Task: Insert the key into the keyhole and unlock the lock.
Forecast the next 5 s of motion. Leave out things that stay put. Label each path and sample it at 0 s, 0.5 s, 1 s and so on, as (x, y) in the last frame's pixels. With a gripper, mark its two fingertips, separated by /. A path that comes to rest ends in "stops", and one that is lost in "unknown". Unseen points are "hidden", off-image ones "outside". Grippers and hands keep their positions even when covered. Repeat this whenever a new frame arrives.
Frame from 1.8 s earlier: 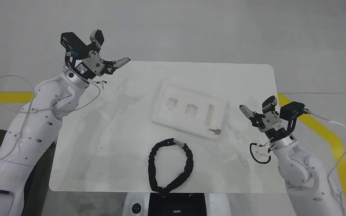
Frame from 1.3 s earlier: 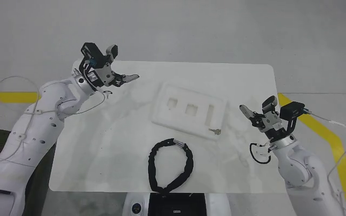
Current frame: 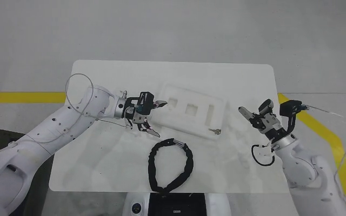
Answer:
small metal key: (215, 131) (215, 131) (215, 131) (215, 131) (215, 131) (214, 131) (215, 130) (216, 128) (215, 127) (217, 124) (217, 124)
robot's left gripper: (166, 103)/(159, 138) (166, 103)/(159, 138) (166, 103)/(159, 138) (166, 103)/(159, 138) (166, 103)/(159, 138) (166, 103)/(159, 138) (166, 103)/(159, 138) (166, 103)/(159, 138) (166, 103)/(159, 138) (166, 103)/(159, 138) (173, 115)/(162, 150)
robot's right gripper: (238, 109)/(260, 100) (229, 118)/(240, 119) (217, 127)/(228, 129) (214, 130)/(220, 131) (213, 130)/(218, 132) (212, 131)/(215, 131) (215, 130)/(215, 130) (219, 129)/(220, 129) (219, 127)/(219, 127) stops

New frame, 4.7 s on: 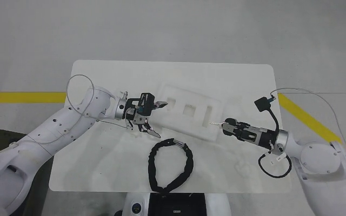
small metal key: (217, 124) (217, 124) (217, 124) (217, 124) (217, 124) (217, 124) (217, 124) (217, 124) (217, 124) (208, 131) (201, 130)
black chain lock: (170, 166) (170, 166) (170, 166) (170, 166) (170, 166) (170, 166) (170, 165) (170, 162) (170, 149) (171, 144) (172, 146)
robot's left gripper: (167, 104)/(159, 139) (176, 122)/(163, 156) (179, 133)/(165, 162) (180, 132)/(167, 157) (181, 136)/(173, 153) (182, 138)/(175, 152) (180, 140)/(176, 147) (180, 139)/(178, 144) (178, 122)/(178, 127) (180, 115)/(180, 120) (183, 120)/(183, 125)
robot's right gripper: (221, 125)/(221, 125) (221, 125)/(221, 125) (221, 125)/(221, 125) (221, 125)/(221, 125) (221, 125)/(221, 125) (221, 125)/(221, 125) (221, 125)/(221, 125) (221, 125)/(221, 125) (221, 125)/(221, 125) (214, 130)/(214, 130) (205, 128)/(206, 128)

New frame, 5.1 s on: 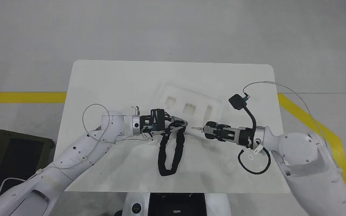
small metal key: (200, 129) (196, 127) (195, 126) (195, 125) (194, 125) (194, 125) (194, 125) (193, 124) (193, 125) (193, 127) (194, 129)
robot's right gripper: (202, 129)/(202, 129) (199, 127)/(200, 127) (198, 125)/(198, 125) (197, 125)/(197, 125) (196, 125)/(196, 125) (196, 124)/(196, 124) (195, 124)/(196, 124) (195, 125)/(195, 125) (192, 125)/(192, 125) (193, 128)/(193, 128) (194, 132)/(195, 132)

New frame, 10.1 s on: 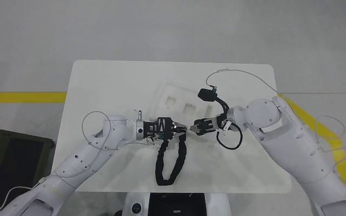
small metal key: (191, 129) (191, 128) (190, 124) (189, 121) (189, 120) (191, 121) (192, 122) (193, 124) (197, 123) (196, 120) (194, 119)
robot's left gripper: (186, 127)/(186, 132) (186, 127)/(186, 132) (183, 123)/(183, 128) (181, 121)/(182, 126) (181, 121)/(181, 126) (183, 123)/(184, 128) (184, 123)/(185, 128) (186, 126)/(187, 131) (190, 126)/(190, 131) (189, 124)/(189, 129) (187, 124)/(188, 128)
robot's right gripper: (189, 129)/(193, 128) (186, 128)/(196, 126) (195, 118)/(202, 118) (197, 118)/(197, 118) (194, 117)/(194, 117) (196, 118)/(196, 118) (197, 114)/(197, 113) (198, 110)/(198, 110) (198, 105)/(199, 105) (201, 102)/(201, 102) (200, 103)/(200, 103)

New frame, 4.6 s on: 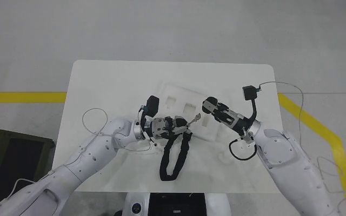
small metal key: (195, 119) (194, 118) (193, 118) (192, 116) (190, 113) (191, 112) (191, 111) (191, 110) (191, 110) (192, 112) (187, 110)
black chain lock: (176, 151) (176, 151) (176, 150) (176, 147) (176, 140) stops
robot's left gripper: (188, 124)/(188, 128) (187, 124)/(188, 128) (187, 123)/(187, 127) (186, 122)/(186, 126) (183, 118)/(183, 123) (184, 120)/(184, 125) (185, 118)/(185, 123) (184, 119)/(184, 124) (185, 120)/(184, 127) (186, 121)/(186, 126) (182, 118)/(182, 123)
robot's right gripper: (202, 101)/(202, 101) (200, 103)/(200, 103) (197, 106)/(197, 106) (198, 106)/(198, 106) (203, 118)/(207, 112) (185, 136)/(194, 120) (179, 128)/(181, 125) (181, 123)/(181, 123) (180, 124)/(181, 123) (180, 125)/(181, 124) (182, 131)/(193, 115)

